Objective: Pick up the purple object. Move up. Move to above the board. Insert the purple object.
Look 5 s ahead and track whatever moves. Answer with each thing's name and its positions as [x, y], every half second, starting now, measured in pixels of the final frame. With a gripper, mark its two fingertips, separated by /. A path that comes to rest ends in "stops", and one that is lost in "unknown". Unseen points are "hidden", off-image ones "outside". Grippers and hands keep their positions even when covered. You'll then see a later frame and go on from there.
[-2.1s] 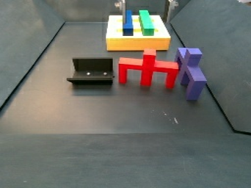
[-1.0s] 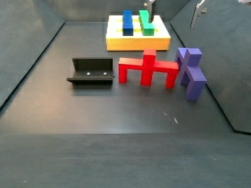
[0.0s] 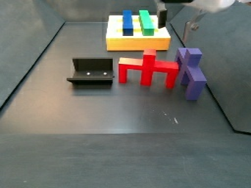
purple three-legged block: [190, 72] [190, 72] [190, 72] [190, 72] [190, 72] [190, 72] [190, 72] [189, 71] [189, 70] [189, 69] [194, 54]
gripper: [161, 26]/[185, 39] [170, 37]/[185, 52] [185, 41]/[193, 57] [191, 46]/[199, 62] [189, 49]/[198, 65] [188, 49]/[198, 65] [187, 48]/[196, 65] [189, 52]/[193, 59] [189, 51]/[193, 58] [190, 50]/[194, 57] [194, 35]/[198, 42]

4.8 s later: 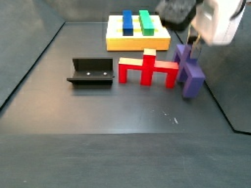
purple three-legged block: [188, 69] [202, 31] [212, 2] hidden hidden hidden hidden hidden hidden [135, 2] [136, 2]
gripper: [189, 47]/[193, 54] [201, 9]/[207, 15] outside outside outside outside outside outside outside outside outside

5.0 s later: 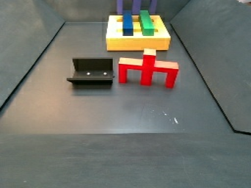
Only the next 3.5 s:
purple three-legged block: [136, 2] [137, 5] [136, 5] [136, 7] [136, 9] [137, 10] [136, 11] [135, 13]
gripper: outside outside outside outside outside outside outside [130, 4]/[139, 3]

